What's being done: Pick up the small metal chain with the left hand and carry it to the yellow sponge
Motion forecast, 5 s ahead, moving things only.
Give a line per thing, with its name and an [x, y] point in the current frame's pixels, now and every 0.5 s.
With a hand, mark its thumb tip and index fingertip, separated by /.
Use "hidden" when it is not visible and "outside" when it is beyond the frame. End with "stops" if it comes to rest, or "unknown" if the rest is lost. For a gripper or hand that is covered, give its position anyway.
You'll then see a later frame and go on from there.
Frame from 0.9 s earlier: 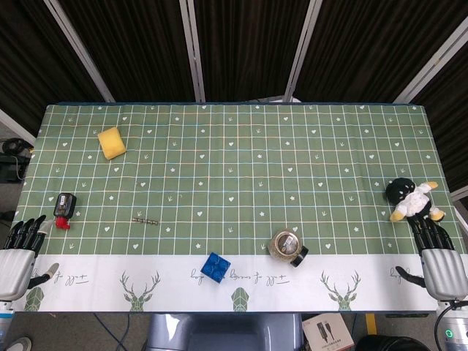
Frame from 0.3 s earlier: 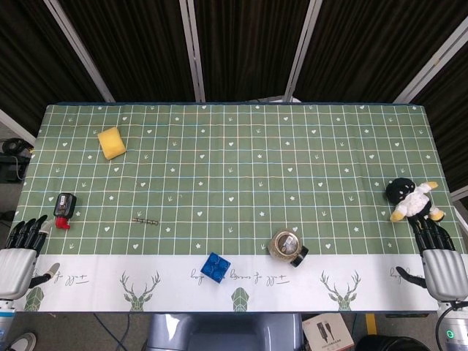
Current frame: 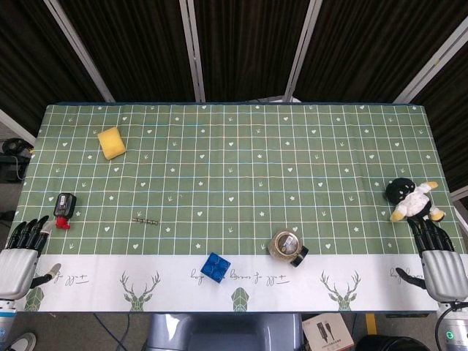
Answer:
small metal chain: [145, 221] [145, 221] [145, 221] [145, 221] [145, 221] [146, 221] [145, 219] [143, 203] [143, 187] hidden hidden
left robot hand: [60, 264]/[54, 222] [67, 253]/[64, 222] [102, 226]/[102, 211] [127, 221]/[127, 204] [133, 219]/[135, 207] [137, 218]/[138, 211] [136, 219]/[137, 214] [135, 201]/[137, 195] [138, 185]/[142, 181] [136, 186]/[141, 182] [129, 182]/[135, 177]
right robot hand: [396, 268]/[409, 218] [395, 268]/[407, 218] [396, 267]/[410, 217] [398, 266]/[415, 216] [399, 265]/[418, 216] [399, 263]/[420, 215] [399, 263]/[420, 214] [399, 262]/[421, 214] [400, 261]/[422, 213] [401, 260]/[426, 212] [399, 260]/[420, 211]

